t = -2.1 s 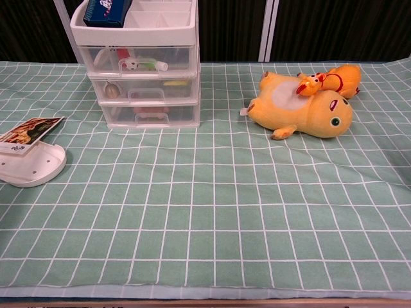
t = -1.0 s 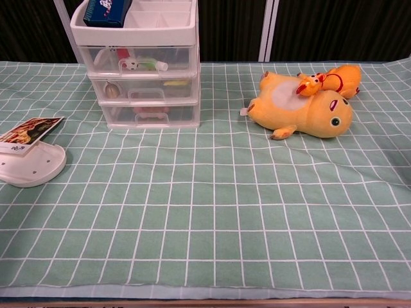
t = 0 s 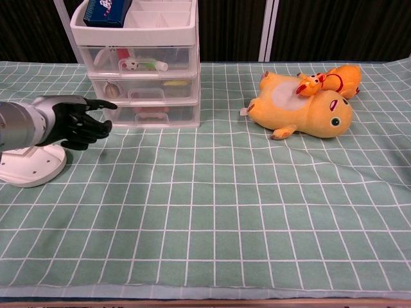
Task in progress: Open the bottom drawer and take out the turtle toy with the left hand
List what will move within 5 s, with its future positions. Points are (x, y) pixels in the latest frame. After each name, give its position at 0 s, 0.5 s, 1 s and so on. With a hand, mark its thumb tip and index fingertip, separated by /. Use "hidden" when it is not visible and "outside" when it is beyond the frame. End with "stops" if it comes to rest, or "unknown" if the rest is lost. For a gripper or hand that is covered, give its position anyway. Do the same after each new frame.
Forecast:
clear plastic drawer: (153, 108) (153, 108) (153, 108) (153, 108) (156, 107) (160, 109) (161, 117) (161, 121) (161, 121) (161, 121) (159, 125)
pink and orange turtle toy: (151, 111) (151, 111) (151, 111) (151, 111) (154, 111) (157, 113) (157, 118) (157, 121) (157, 121) (157, 121) (155, 125)
white drawer cabinet: (143, 62) (143, 62) (143, 62) (144, 62) (146, 61) (151, 61) stops
left robot hand: (116, 107)/(109, 123) (146, 120)/(145, 130) (157, 123)/(161, 132) (161, 123)/(165, 131) (170, 122)/(171, 129) (176, 126)/(175, 132) (178, 136)/(172, 143) (174, 135)/(161, 143) (165, 112)/(150, 124) (146, 120)/(130, 127) (129, 136)/(112, 138)

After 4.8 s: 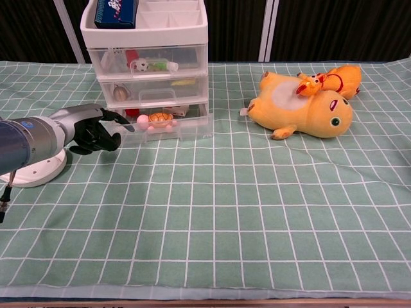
clear plastic drawer: (161, 121) (156, 132) (151, 141) (148, 146) stops
pink and orange turtle toy: (157, 121) (153, 132) (148, 142) (146, 147) (145, 148) (145, 148) (145, 148) (144, 149) (145, 142) (145, 123) (108, 165)
white drawer cabinet: (152, 62) (150, 62) (148, 64) (145, 66) stops
red bottle cap: (132, 111) (130, 117) (125, 125) (123, 129) stops
small white box: (176, 109) (174, 119) (171, 128) (169, 132) stops
left robot hand: (134, 131)/(118, 135) (122, 143)/(104, 142) (116, 155)/(95, 153) (115, 150)/(102, 166) (122, 122)/(114, 137) (127, 122)/(121, 135) (133, 132)/(129, 145) (132, 139)/(129, 150) (133, 132)/(129, 140) (132, 112)/(128, 119) (96, 150)/(90, 157)

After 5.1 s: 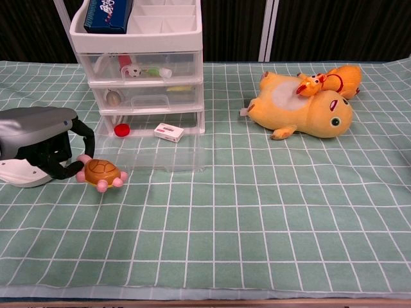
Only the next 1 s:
pink and orange turtle toy: (101, 173) (92, 193) (92, 193)
left robot hand: (89, 157)/(82, 164) (81, 161)/(66, 194) outside

